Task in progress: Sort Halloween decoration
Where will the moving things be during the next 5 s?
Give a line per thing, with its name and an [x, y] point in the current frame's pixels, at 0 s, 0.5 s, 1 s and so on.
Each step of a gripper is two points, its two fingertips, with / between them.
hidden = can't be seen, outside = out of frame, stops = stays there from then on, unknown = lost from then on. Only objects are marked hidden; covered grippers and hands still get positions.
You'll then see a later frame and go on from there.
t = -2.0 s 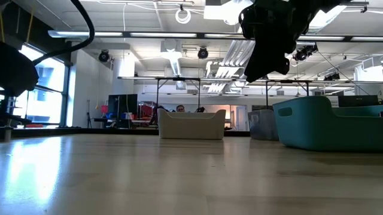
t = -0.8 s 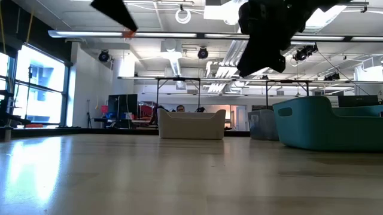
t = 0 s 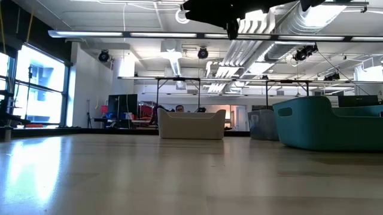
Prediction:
robot's left gripper: outside outside outside outside outside outside outside outside/[165, 0] outside outside outside
robot's right gripper: [184, 6]/[186, 14] outside/[185, 1] outside outside outside [251, 49]/[251, 49] [313, 71]/[313, 71] [338, 109]/[338, 109] [333, 117]/[335, 117] [318, 90]/[323, 92] [245, 1]/[248, 10]

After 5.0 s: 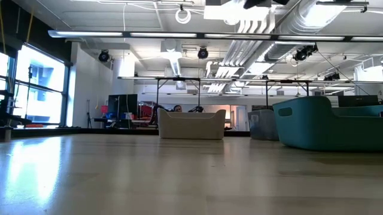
robot's right gripper: [245, 1]/[248, 10] [249, 14]/[252, 23] [253, 14]/[256, 23] outside/[264, 12] outside/[265, 9] outside/[264, 10] outside/[264, 10] [264, 1]/[266, 12] [241, 3]/[244, 15] outside outside

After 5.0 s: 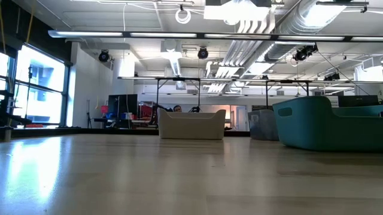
robot's right gripper: outside outside outside outside [280, 46]/[280, 46] [282, 103]/[282, 103] [286, 114]/[286, 114] [280, 105]/[286, 109] [250, 15]/[251, 25] outside/[276, 3] [289, 12]/[288, 27]

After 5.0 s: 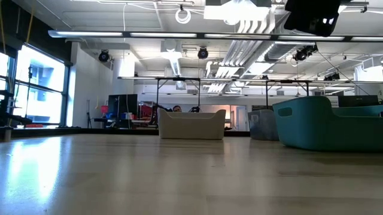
robot's right gripper: [289, 12]/[288, 27] [289, 12]/[288, 27] [287, 13]/[286, 28] [265, 8]/[266, 22] outside outside outside outside outside [250, 30]/[250, 30] [336, 97]/[336, 97]

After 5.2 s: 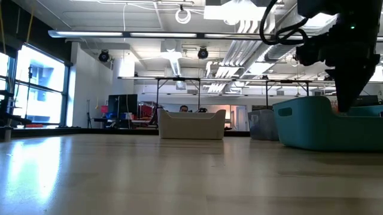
robot's right gripper: [342, 112]/[342, 112] [333, 99]/[335, 100] outside outside/[283, 6] outside/[295, 17] outside/[295, 17] outside/[295, 17] outside/[279, 17] outside/[290, 14] outside/[292, 13] outside/[292, 13]

